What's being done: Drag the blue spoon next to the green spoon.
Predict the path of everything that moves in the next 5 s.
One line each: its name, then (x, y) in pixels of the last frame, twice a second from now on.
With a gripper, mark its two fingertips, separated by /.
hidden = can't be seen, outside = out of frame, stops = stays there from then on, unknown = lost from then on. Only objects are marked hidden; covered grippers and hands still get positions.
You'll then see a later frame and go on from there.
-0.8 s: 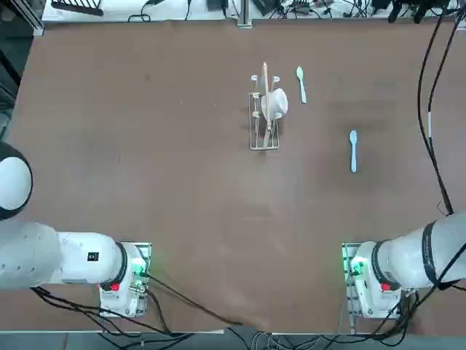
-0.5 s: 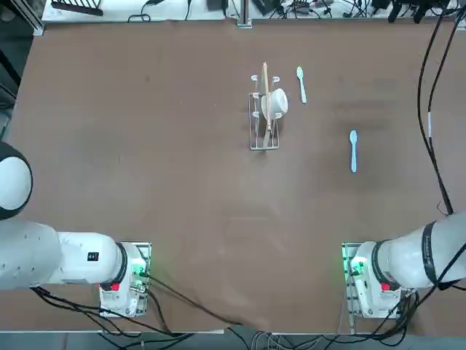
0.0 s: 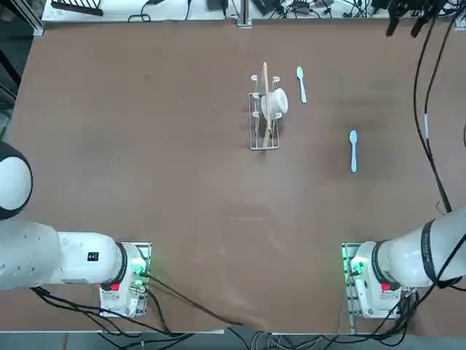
blue spoon: (353, 151) (353, 151) (353, 151) (353, 151) (353, 151) (353, 151) (353, 151) (353, 151) (353, 151) (353, 144) (352, 134)
right gripper: (388, 35)/(414, 36) (374, 67)/(397, 69) (363, 96)/(385, 98) (352, 125)/(373, 127) (347, 141)/(366, 143) (347, 144)/(364, 145) (348, 147)/(363, 148) (349, 148)/(360, 149) (351, 148)/(357, 148) (350, 141)/(356, 141) (350, 132)/(355, 132)

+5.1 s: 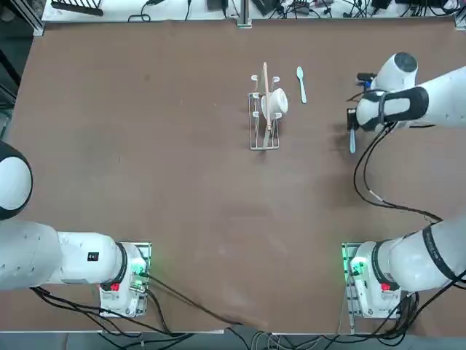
blue spoon: (352, 132) (349, 99) (340, 75) (330, 73) (326, 82) stops
right gripper: (349, 130)/(355, 130) (347, 97)/(352, 97) (338, 74)/(343, 74) (327, 72)/(332, 72) (323, 81)/(328, 81) (321, 82)/(326, 82) (320, 79)/(326, 79) outside outside outside outside

